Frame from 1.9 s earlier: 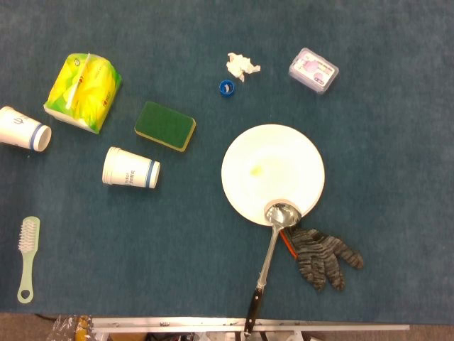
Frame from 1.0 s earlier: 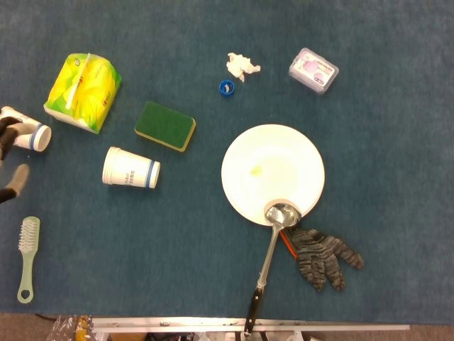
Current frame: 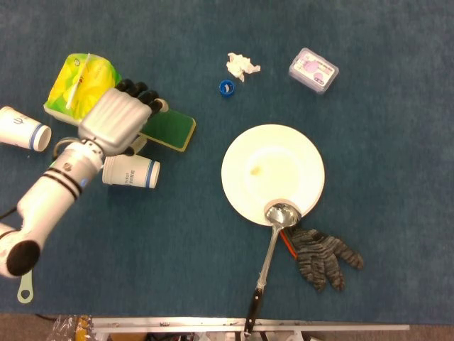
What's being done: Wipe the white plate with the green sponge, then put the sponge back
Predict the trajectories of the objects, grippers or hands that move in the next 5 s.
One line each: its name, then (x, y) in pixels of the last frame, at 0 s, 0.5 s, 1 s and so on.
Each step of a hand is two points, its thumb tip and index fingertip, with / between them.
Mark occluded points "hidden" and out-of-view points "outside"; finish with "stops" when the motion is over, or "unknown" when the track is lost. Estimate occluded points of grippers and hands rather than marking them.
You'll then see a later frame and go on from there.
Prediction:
green and yellow sponge: (165, 126) (165, 126) (164, 127) (164, 128) (166, 128) (169, 130) (185, 131) (224, 144) (248, 151) (245, 149) (243, 154)
five-fingered robot hand: (144, 139)/(165, 109) (148, 140)/(171, 104) (146, 140)/(170, 101) (140, 139)/(162, 102) (141, 139)/(162, 104) (146, 140)/(166, 106) (162, 141)/(184, 106) (201, 151)/(226, 120) (228, 159)/(254, 128) (226, 158)/(253, 127) (225, 164)/(254, 136)

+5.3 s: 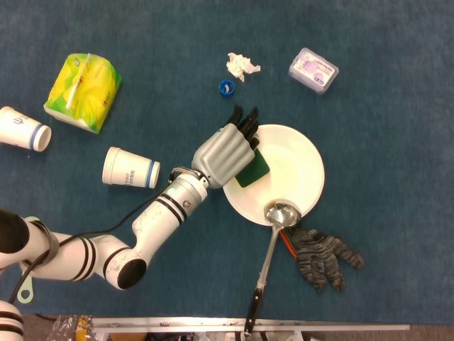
green and yellow sponge: (243, 158) (243, 150) (243, 152) (243, 162) (242, 152) (246, 162) (253, 157) (251, 161) (253, 164) (247, 156) (208, 127)
five-fingered robot hand: (224, 168)/(255, 141) (225, 161)/(258, 136) (226, 163)/(259, 140) (225, 172)/(260, 152) (224, 163)/(259, 142) (228, 171)/(263, 151) (235, 167)/(271, 148) (234, 170)/(269, 150) (235, 173)/(270, 152) (229, 166)/(263, 142) (193, 140)/(224, 105)

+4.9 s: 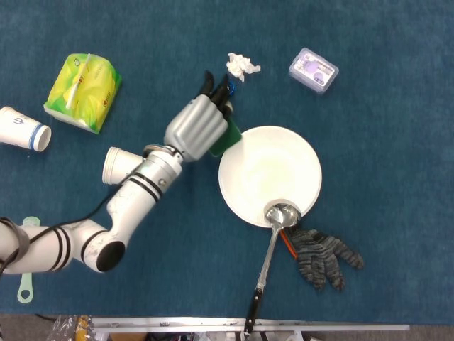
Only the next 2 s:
green and yellow sponge: (214, 129) (185, 117) stops
five-fingered robot hand: (199, 141)/(230, 109) (172, 134)/(203, 87) (153, 132)/(177, 78) (96, 136)/(110, 86) (44, 153)/(44, 99)

